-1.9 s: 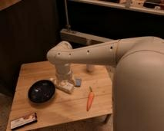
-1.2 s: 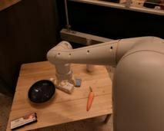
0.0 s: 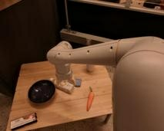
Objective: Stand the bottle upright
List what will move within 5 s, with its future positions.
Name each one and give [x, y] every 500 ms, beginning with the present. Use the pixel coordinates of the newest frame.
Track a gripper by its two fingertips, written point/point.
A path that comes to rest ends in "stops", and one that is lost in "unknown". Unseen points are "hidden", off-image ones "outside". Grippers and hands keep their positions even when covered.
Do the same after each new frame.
robot's right gripper: [58, 85]/[74, 83] [58, 84]/[74, 82] [57, 73]/[72, 69] [57, 69]/[71, 64] [57, 72]/[69, 66] [55, 73]/[67, 66] [51, 74]/[62, 67] [51, 76]/[61, 69] [51, 78]/[61, 70] [51, 79]/[60, 70] [52, 79]/[61, 71]

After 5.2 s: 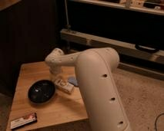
black bowl: [42, 92] [39, 94] [39, 94] [39, 94] [39, 94] [39, 94] [39, 94] [38, 95] [37, 96] stops
robot's right gripper: [51, 80]/[60, 71] [48, 83]/[57, 73] [47, 83]/[56, 74] [48, 76]/[57, 68] [49, 77]/[58, 69] [50, 80]/[59, 71] [48, 82]/[57, 73] [47, 83]/[56, 74] [47, 84]/[55, 75] [47, 84]/[55, 76] [48, 84]/[55, 77]

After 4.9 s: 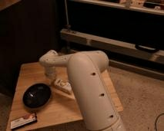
small white bottle: [63, 86] [63, 86] [62, 85] [61, 84] [60, 83] [60, 82] [60, 82] [59, 82] [58, 81] [57, 79] [56, 79]
robot's right gripper: [48, 84]/[55, 77] [49, 83]/[54, 78] [49, 82]/[54, 78] [48, 79]/[52, 74] [46, 76]/[51, 71] [46, 75]/[51, 70] [46, 74]/[51, 69] [46, 74]/[51, 69] [45, 71]/[50, 66] [45, 70]/[50, 65] [44, 70]/[50, 65]

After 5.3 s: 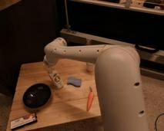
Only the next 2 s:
robot's right gripper: [45, 69]/[50, 64] [45, 68]/[50, 64] [45, 68]/[52, 62] [42, 70]/[55, 60] [43, 69]/[56, 59]

